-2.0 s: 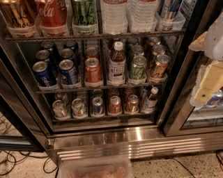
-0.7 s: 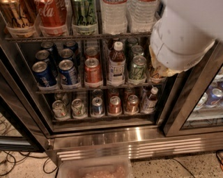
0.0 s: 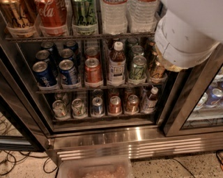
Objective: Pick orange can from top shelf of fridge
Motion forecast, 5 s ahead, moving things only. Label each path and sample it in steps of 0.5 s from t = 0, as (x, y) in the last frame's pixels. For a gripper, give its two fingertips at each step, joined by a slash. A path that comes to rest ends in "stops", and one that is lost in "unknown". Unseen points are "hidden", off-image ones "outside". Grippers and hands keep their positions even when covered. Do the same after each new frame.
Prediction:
robot gripper: (168, 69)/(157, 49) (168, 69)/(157, 49) (168, 65)/(157, 46) (169, 58)/(158, 41) (169, 50)/(159, 37) (168, 47)/(159, 34) (167, 43)/(160, 31) (151, 43)/(163, 32) (140, 40)/(154, 35) (125, 40)/(141, 38) (106, 35)/(122, 35)

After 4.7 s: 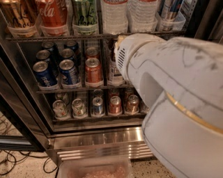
robot gripper: (118, 41)/(134, 40) (99, 32)/(116, 33) (79, 24)/(96, 26) (63, 29)/(78, 28) (54, 30)/(68, 29) (48, 29)/(62, 29) (42, 29)/(56, 29) (15, 22)/(29, 20) (13, 22)/(27, 21) (10, 23)/(23, 21) (6, 22)/(17, 21)

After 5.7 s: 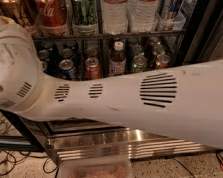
robot gripper: (0, 21)/(9, 19) (0, 25)/(3, 22) (0, 26)/(0, 23) (0, 26)/(1, 21) (0, 24)/(6, 15) (0, 22)/(12, 9) (0, 19)/(19, 5) (0, 17)/(26, 1) (0, 16)/(26, 0) (0, 13)/(25, 0) (0, 7)/(21, 0)

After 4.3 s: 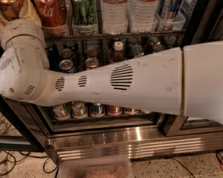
robot gripper: (0, 15)/(26, 0) (0, 9)/(22, 0) (0, 4)/(18, 0) (0, 0)/(14, 0) (0, 0)/(10, 0) (0, 0)/(7, 0) (0, 0)/(4, 0) (0, 0)/(5, 0) (0, 0)/(8, 0) (0, 0)/(14, 0) (0, 2)/(28, 0)

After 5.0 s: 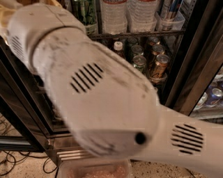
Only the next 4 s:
orange LaCroix can: (17, 15) (41, 39) (60, 55) (66, 58) (86, 54) (105, 50) (108, 53) (108, 59) (108, 72)
robot gripper: (0, 2)/(28, 0) (21, 28)/(50, 25) (41, 44)/(68, 42) (49, 49)/(74, 46) (71, 47)/(93, 42) (91, 45)/(110, 38) (95, 49)/(112, 40) (96, 57)/(111, 46) (98, 73)/(111, 59)

